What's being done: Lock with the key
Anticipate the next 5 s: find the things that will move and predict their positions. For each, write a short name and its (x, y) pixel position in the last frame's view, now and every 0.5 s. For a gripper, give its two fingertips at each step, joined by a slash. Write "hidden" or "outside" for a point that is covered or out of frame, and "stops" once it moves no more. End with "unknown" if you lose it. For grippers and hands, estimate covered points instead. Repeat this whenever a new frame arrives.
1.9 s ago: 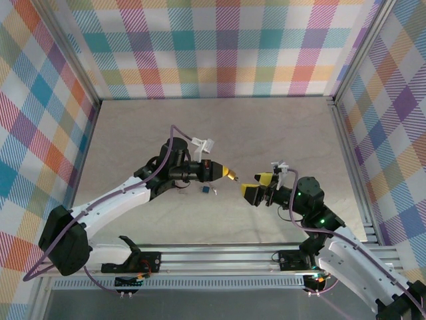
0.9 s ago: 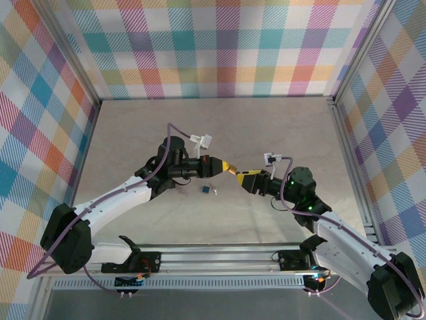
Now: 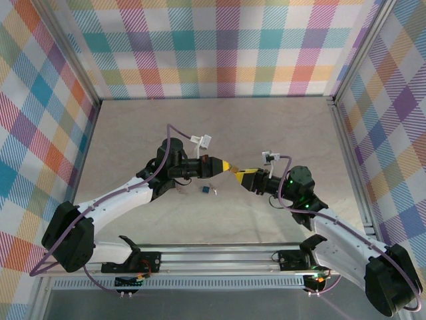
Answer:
brass padlock: (233, 169) (234, 169) (235, 169) (235, 169) (235, 169) (235, 170) (235, 171) (230, 163) (226, 160) (230, 165) (237, 180)
silver keys on a ring: (238, 175) (238, 177) (240, 176) (240, 176) (241, 175) (241, 176) (243, 177) (244, 180) (254, 178) (264, 173) (266, 173)
robot's left gripper: (228, 166)/(228, 166) (229, 166)/(229, 166) (230, 166)/(230, 166) (230, 166)/(230, 166) (230, 166)/(230, 166) (230, 166)/(230, 166) (230, 169)/(230, 169) (225, 162)/(225, 162) (222, 158)/(222, 158) (226, 163)/(226, 163) (233, 181)/(233, 181)
robot's right gripper: (237, 174)/(240, 172) (239, 176)/(240, 174) (239, 175)/(240, 173) (240, 174)/(241, 173) (241, 174)/(241, 174) (242, 174)/(242, 174) (244, 176)/(244, 176) (246, 179)/(246, 179) (255, 177)/(255, 177) (265, 173)/(265, 173) (269, 174)/(269, 174)

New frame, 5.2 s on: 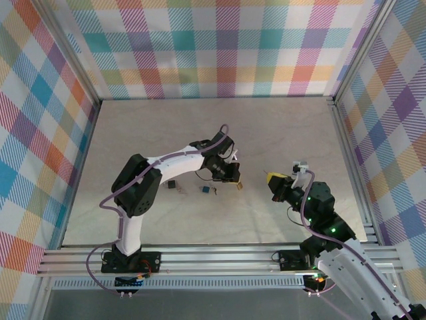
silver keys on a ring: (267, 173) (267, 173) (267, 174) (267, 175) (265, 176) (262, 177) (257, 181) hidden hidden (247, 191) (246, 191)
robot's left gripper: (238, 182)/(238, 182) (239, 186)/(239, 186) (240, 185)/(240, 185) (237, 184)/(241, 185) (233, 176)/(246, 179) (222, 155)/(240, 162) (180, 161)/(203, 171) (165, 162)/(190, 170) stops
robot's right gripper: (269, 175)/(269, 175) (268, 175)/(268, 175) (268, 176)/(268, 176) (267, 176)/(267, 176) (267, 176)/(267, 176) (264, 178)/(264, 178) (255, 182)/(255, 182) (251, 184)/(251, 184) stops

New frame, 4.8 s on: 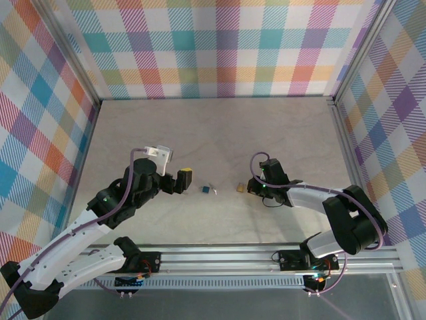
robot's left gripper: (163, 161)/(188, 169) (163, 161)/(188, 169) (163, 161)/(188, 169) (162, 161)/(187, 169) (159, 161)/(184, 168) (150, 164)/(177, 168) (146, 164)/(173, 166) (144, 165)/(172, 166) (140, 166)/(168, 166) (136, 168)/(163, 168) (126, 166)/(152, 162)
robot's right gripper: (249, 186)/(249, 186) (248, 186)/(250, 186) (247, 185)/(251, 187) (245, 175)/(264, 179) (259, 156)/(281, 159) (271, 152)/(297, 152) (281, 153)/(306, 154) (279, 157)/(303, 157) (285, 150)/(308, 150) (284, 152)/(306, 153) (281, 155)/(303, 155)

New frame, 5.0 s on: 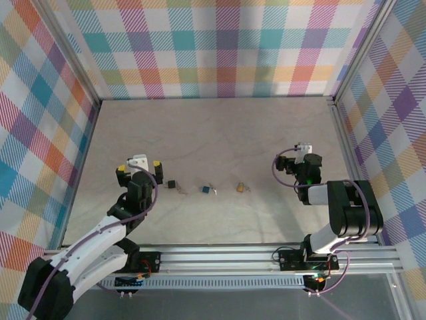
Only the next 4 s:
robot's left gripper: (126, 166)/(152, 163) (127, 159)/(151, 156) (135, 159)/(158, 158) (132, 157)/(155, 155) (133, 158)/(156, 155) (136, 158)/(158, 156) stops

